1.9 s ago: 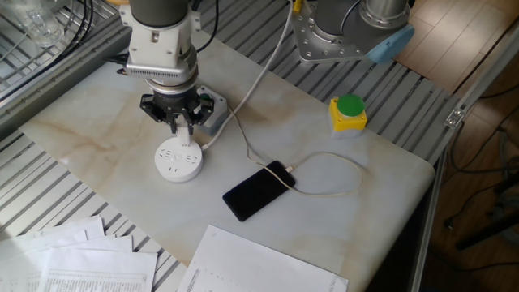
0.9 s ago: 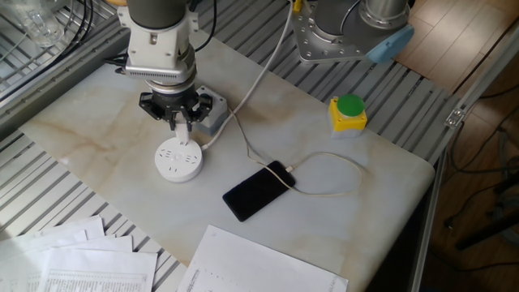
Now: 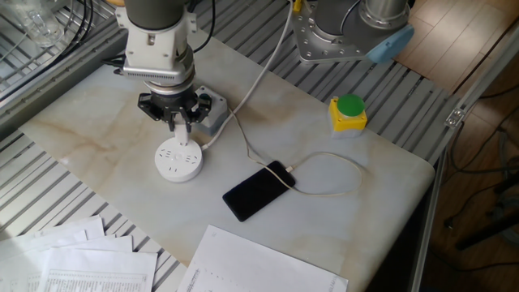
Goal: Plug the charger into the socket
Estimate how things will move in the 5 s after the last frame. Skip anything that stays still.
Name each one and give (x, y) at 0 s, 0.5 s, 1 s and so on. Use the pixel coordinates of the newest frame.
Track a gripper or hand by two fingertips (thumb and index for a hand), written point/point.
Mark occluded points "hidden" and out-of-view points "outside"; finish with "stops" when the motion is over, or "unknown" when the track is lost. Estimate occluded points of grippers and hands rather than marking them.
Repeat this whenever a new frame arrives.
white charger: (181, 133) (178, 135) (175, 116) (180, 87) (193, 81) (201, 80) (203, 83) (203, 87) stops
gripper: (183, 129)/(182, 129) (180, 131)/(180, 131) (179, 114)/(178, 114) (175, 96)/(175, 96) (193, 83)/(193, 83) (201, 78)/(200, 78) (197, 81)/(197, 81) (197, 87)/(196, 87) (198, 91)/(197, 91) (200, 94)/(199, 95) (200, 96)/(199, 97)

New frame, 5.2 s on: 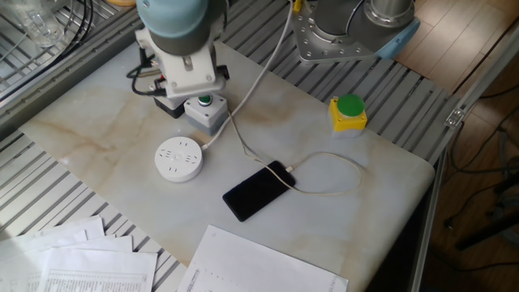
white charger: (200, 86) (178, 99) (171, 150) (170, 152) (170, 155) (170, 158) (170, 159) (169, 160) (164, 161) stops
gripper: (198, 94)/(197, 95) (182, 97)/(182, 97) (174, 140)/(173, 140) (172, 155)/(172, 155) (169, 157)/(169, 157) (173, 163)/(172, 163) (173, 161)/(172, 161) (174, 162)/(173, 162) (167, 165)/(166, 165) stops

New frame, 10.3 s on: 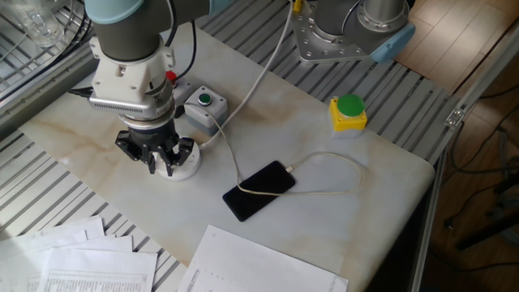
white charger: (161, 167) (163, 161) (165, 156) (166, 152) (170, 140) (165, 139) (155, 142) (145, 151) (142, 154) (143, 156) (151, 165)
round white power strip: (177, 158) (179, 151) (181, 145) (182, 142) (187, 131) (187, 131) (187, 131) (187, 131) (184, 138) (179, 151) (175, 160)
grey box with green button: (206, 111) (206, 111) (206, 111) (207, 109) (210, 99) stops
hand on the left: outside outside outside outside outside outside outside (239, 212)/(220, 209) (180, 173)/(151, 174) (163, 161)/(133, 164) (171, 180)/(141, 178)
hand on the right: outside outside outside outside outside outside outside (254, 159)/(243, 137) (211, 145)/(200, 125) (210, 151)/(193, 134) (209, 160)/(189, 143)
gripper: (166, 165)/(165, 165) (168, 159)/(167, 159) (169, 154)/(169, 154) (171, 149)/(170, 149) (173, 143)/(172, 143) (171, 140)/(171, 140) (160, 144)/(159, 144) (149, 155)/(148, 155) (145, 158)/(144, 158) (146, 160)/(145, 159) (158, 158)/(136, 155)

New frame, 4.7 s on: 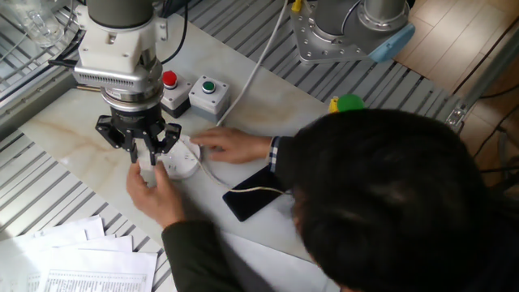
white charger: (144, 157) (156, 170) (141, 182) (144, 186) (165, 182) (212, 179) (216, 176) (174, 178) (154, 165) (142, 160) (139, 157)
hand on the left: (159, 163)/(134, 165) (178, 191)/(145, 187) (169, 197)/(140, 191) (154, 197)/(132, 192) (183, 182)/(157, 171) (201, 183)/(192, 173) (218, 181)/(206, 168) (187, 178)/(165, 176) (161, 166)/(139, 161) (152, 162)/(131, 161) (152, 163)/(130, 161)
hand on the right: (210, 157)/(191, 140) (208, 163)/(187, 145) (208, 161)/(188, 144) (207, 160)/(189, 144) (206, 165)/(187, 145) (209, 162)/(192, 144) (218, 146)/(205, 124) (230, 107)/(223, 88) (225, 97)/(217, 100) (225, 94)/(218, 97) (221, 98)/(214, 101)
gripper: (147, 160)/(146, 160) (164, 156)/(137, 154) (162, 156)/(138, 155) (160, 156)/(137, 155) (158, 156)/(136, 154) (156, 155)/(134, 153) (154, 154)/(133, 153) stops

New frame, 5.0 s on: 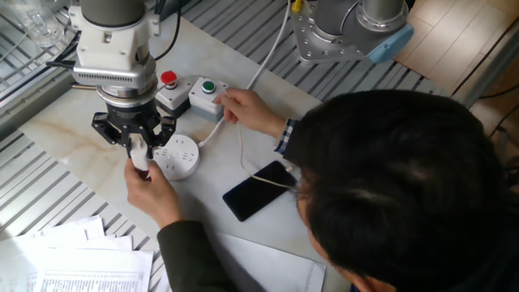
white charger: (139, 157) (140, 155) (151, 152) (158, 150) (159, 151) (160, 154) stops
hand on the left: (152, 163)/(130, 161) (163, 173)/(136, 164) (212, 187)/(185, 174) (204, 186)/(182, 177) (208, 184)/(184, 175) (208, 183)/(186, 175) (208, 183)/(186, 175) (207, 183)/(186, 175) (205, 183)/(189, 177) (213, 179)/(200, 182) (213, 179)/(200, 182)
hand on the right: (221, 98)/(214, 101) (219, 106)/(212, 107) (208, 144)/(199, 136) (211, 148)/(199, 140) stops
gripper: (152, 154)/(134, 153) (142, 152)/(142, 152) (153, 150)/(153, 150) (161, 148)/(160, 148) (164, 147)/(163, 147) (166, 151)/(165, 151) (165, 153)/(164, 153) (165, 153)/(165, 153) (165, 154)/(165, 154) (165, 155)/(164, 155) (161, 156)/(161, 156)

